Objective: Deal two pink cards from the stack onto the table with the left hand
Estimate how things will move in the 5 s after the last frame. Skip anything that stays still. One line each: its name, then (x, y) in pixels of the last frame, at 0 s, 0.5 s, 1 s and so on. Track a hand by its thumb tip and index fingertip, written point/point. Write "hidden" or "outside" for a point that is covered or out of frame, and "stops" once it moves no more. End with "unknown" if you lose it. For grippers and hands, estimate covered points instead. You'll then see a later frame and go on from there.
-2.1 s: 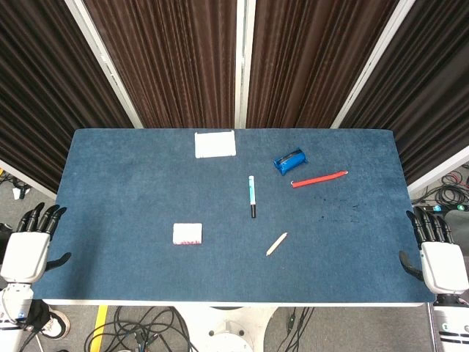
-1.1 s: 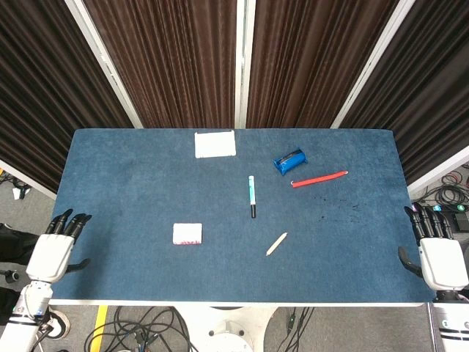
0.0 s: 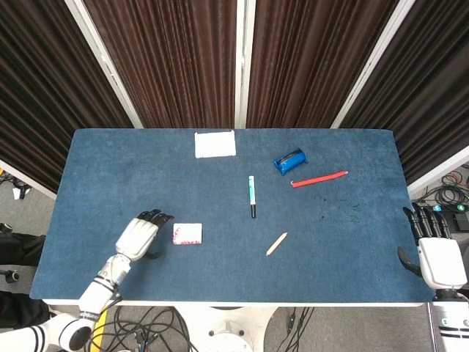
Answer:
pink patterned card: (188, 233) (188, 233) (188, 233) (188, 233) (188, 233) (188, 232) (187, 228) (174, 211) (157, 203) stops
left hand: (160, 254)/(173, 217) (179, 253)/(189, 218) (186, 249)/(191, 217) (186, 246)/(189, 219) (187, 245)/(190, 221) (188, 243)/(191, 221) (186, 239)/(188, 218) (171, 224)/(174, 202) (157, 215)/(155, 191) (162, 221)/(161, 188) (174, 240)/(176, 205)

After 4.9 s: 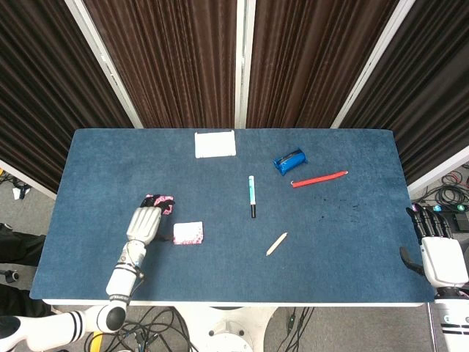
pink patterned card: (188, 233) (188, 233) (188, 233) (188, 233) (188, 232) (189, 232) (189, 231) (189, 230) (171, 224) (156, 235) (150, 237)
left hand: (172, 238)/(174, 202) (182, 247)/(184, 214) (187, 248)/(189, 216) (188, 246)/(190, 216) (188, 245)/(191, 218) (189, 243)/(190, 221) (189, 242)/(190, 221) (189, 241)/(188, 220) (170, 236)/(168, 215) (156, 246)/(153, 225) (147, 248)/(144, 221)

